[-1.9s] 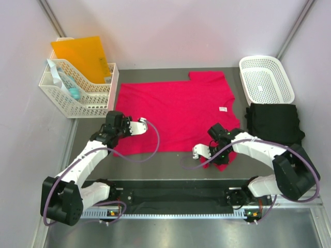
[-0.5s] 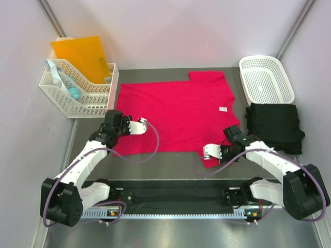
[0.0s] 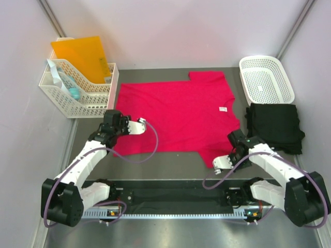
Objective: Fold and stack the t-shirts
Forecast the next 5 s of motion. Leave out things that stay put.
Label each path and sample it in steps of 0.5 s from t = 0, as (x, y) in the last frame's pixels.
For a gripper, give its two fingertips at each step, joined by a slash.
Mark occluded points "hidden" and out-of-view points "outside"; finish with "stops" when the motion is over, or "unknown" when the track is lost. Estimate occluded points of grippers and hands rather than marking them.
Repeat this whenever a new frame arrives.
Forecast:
robot's left gripper: (118, 120)/(120, 126) (120, 118)/(123, 127) (129, 101)/(129, 101) (129, 100)/(129, 100) (129, 92)/(129, 92) (130, 97)/(130, 97) (126, 107)/(126, 107) (124, 104)/(124, 104) (126, 93)/(126, 93) (127, 93)/(127, 93) (127, 89)/(127, 89)
robot's right gripper: (243, 164)/(243, 164) (232, 140)/(231, 133) (218, 99)/(218, 99) (217, 100)/(217, 100) (217, 89)/(217, 89) (217, 94)/(217, 94) (222, 106)/(222, 106) (221, 96)/(221, 96) (218, 87)/(218, 87) (215, 82)/(215, 82) (215, 86)/(215, 86)

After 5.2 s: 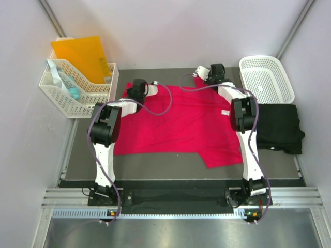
robot's right gripper: (215, 81)/(215, 81) (216, 75)/(216, 75) (221, 66)/(221, 66) (217, 75)/(217, 75) (214, 83)/(214, 83) (211, 91)/(211, 91) (212, 88)/(212, 88) (214, 77)/(214, 77) (217, 69)/(218, 69) (220, 72)/(220, 72) (216, 82)/(216, 82)

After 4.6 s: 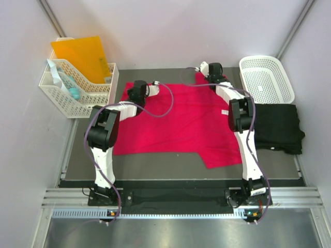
robot's right gripper: (220, 79)/(220, 79) (214, 86)/(214, 86) (215, 93)/(215, 93) (216, 65)/(216, 65) (217, 80)/(217, 80) (220, 83)/(220, 83) (221, 82)/(221, 82) (221, 82)/(221, 82) (220, 84)/(220, 84) (220, 86)/(220, 86) (220, 88)/(220, 88)

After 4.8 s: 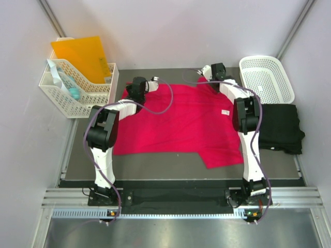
robot's left gripper: (128, 85)/(128, 85) (128, 84)/(128, 84) (130, 85)/(130, 85) (130, 89)/(130, 89) (133, 90)/(133, 90) (133, 92)/(133, 92) (133, 90)/(133, 90) (130, 86)/(130, 86) stops
robot's right gripper: (220, 88)/(220, 88) (220, 86)/(220, 86) (223, 80)/(223, 80) (227, 76)/(227, 76) (230, 73)/(230, 73) (243, 57)/(243, 57) (225, 81)/(225, 81) (220, 87)/(220, 87) (220, 85)/(220, 85) (219, 80)/(219, 80) (220, 74)/(220, 74)

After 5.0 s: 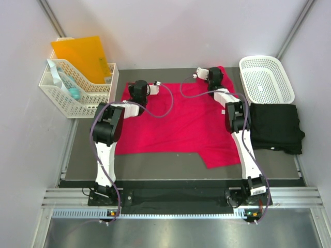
robot's left gripper: (129, 84)/(129, 84) (128, 82)/(128, 82) (129, 78)/(129, 78) (128, 79)/(128, 79) (132, 87)/(132, 87) (127, 84)/(127, 84) (126, 85)/(126, 85) (127, 80)/(127, 80) (128, 86)/(128, 86) (130, 89)/(130, 89) (130, 91)/(130, 91)
robot's right gripper: (220, 74)/(220, 74) (225, 75)/(225, 74) (231, 64)/(231, 64) (226, 86)/(226, 86) (226, 88)/(226, 88) (224, 90)/(224, 90) (222, 92)/(222, 92) (225, 84)/(225, 84) (226, 89)/(226, 89) (231, 86)/(231, 86) (227, 84)/(229, 83)

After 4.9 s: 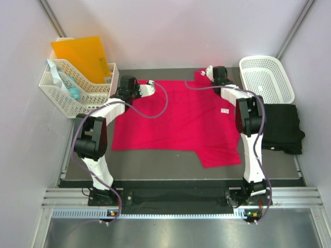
robot's left gripper: (130, 90)/(130, 90) (129, 113)/(130, 114) (125, 122)/(126, 128) (121, 138)/(121, 146) (122, 144)/(121, 152) (122, 145)/(122, 153) (121, 143)/(121, 150) (120, 147)/(120, 147) (119, 142)/(119, 142) stops
robot's right gripper: (228, 85)/(229, 83) (217, 95)/(219, 91) (226, 134)/(227, 126) (237, 158)/(236, 145) (240, 168)/(238, 155) (235, 160)/(234, 150) (236, 160)/(234, 152) (237, 160)/(236, 156) (238, 159)/(238, 159) (240, 166)/(237, 157) (238, 159)/(235, 152)

